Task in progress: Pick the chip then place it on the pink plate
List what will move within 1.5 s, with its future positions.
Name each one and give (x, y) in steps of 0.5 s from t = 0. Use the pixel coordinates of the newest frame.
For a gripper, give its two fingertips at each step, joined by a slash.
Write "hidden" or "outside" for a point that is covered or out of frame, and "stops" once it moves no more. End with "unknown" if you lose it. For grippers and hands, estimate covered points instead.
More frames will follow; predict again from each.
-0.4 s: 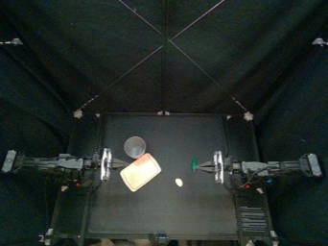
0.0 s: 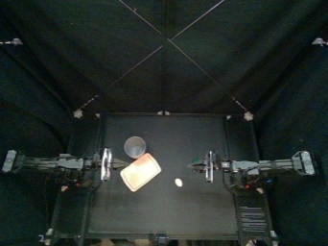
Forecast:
right gripper: (187, 167)/(187, 165) (187, 176)/(185, 173) (184, 185)/(178, 180) (184, 186)/(177, 181)

